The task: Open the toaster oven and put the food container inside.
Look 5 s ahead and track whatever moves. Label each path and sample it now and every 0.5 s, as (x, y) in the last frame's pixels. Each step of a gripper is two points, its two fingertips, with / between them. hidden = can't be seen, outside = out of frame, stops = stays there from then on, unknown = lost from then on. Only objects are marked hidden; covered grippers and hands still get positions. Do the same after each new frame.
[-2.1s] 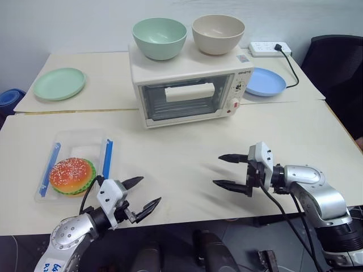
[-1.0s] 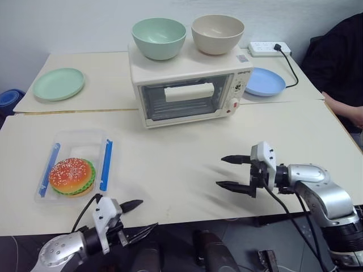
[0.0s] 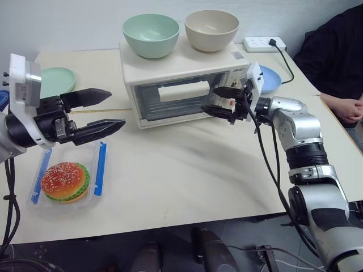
glass toaster oven door: (180, 97) (184, 110) (187, 118) (191, 126) (191, 139) stops
clear food container with blue clips: (68, 169) (68, 169) (68, 169) (72, 167) (75, 165) (75, 165) (75, 165) (75, 165) (75, 165) (84, 164) (83, 154)
toy hamburger: (65, 182) (65, 182) (66, 181) (69, 179) (71, 177) (71, 177) (71, 177) (72, 176) (73, 176) (75, 176) (70, 167)
left gripper: (112, 94)/(126, 121) (108, 64)/(127, 88) (143, 101)/(145, 105) (158, 125)/(160, 128) (153, 145)/(155, 148) (123, 135)/(129, 137) (60, 177)/(84, 172) (60, 192)/(74, 186) (64, 187)/(69, 185) (67, 187)/(71, 187) (55, 182)/(59, 181)
right gripper: (212, 91)/(201, 108) (208, 107)/(199, 129) (208, 122)/(197, 143) (217, 128)/(209, 150) (234, 135)/(227, 160) (212, 128)/(209, 156) (196, 133)/(199, 160) (198, 139)/(201, 166) (202, 145)/(203, 172) (203, 146)/(204, 173) (204, 143)/(205, 169)

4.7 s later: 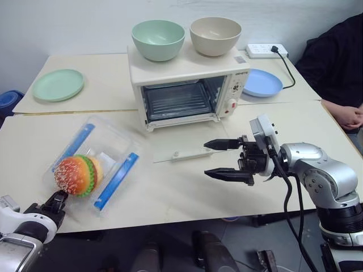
clear food container with blue clips: (93, 163) (77, 148) (131, 138) (179, 129) (189, 132) (191, 135) (191, 135) (192, 118) (189, 99) (187, 95) (186, 96)
toy hamburger: (78, 176) (64, 162) (116, 145) (162, 130) (175, 128) (178, 129) (178, 129) (180, 118) (175, 98) (172, 92) (171, 95)
left gripper: (64, 189)/(69, 189) (48, 177)/(53, 176) (102, 151)/(104, 153) (150, 129)/(150, 132) (159, 116)/(160, 120) (150, 121)/(152, 123) (157, 152)/(159, 154) (175, 143)/(177, 145) (176, 116)/(178, 118) (142, 114)/(145, 117) (113, 122)/(120, 148)
right gripper: (204, 145)/(204, 172) (205, 141)/(205, 167) (217, 134)/(215, 159) (230, 127)/(224, 152) (236, 124)/(229, 150) (232, 135)/(227, 152) (216, 160)/(215, 164) (213, 141)/(212, 144) (202, 113)/(201, 115) (215, 126)/(214, 129) (229, 154)/(228, 155)

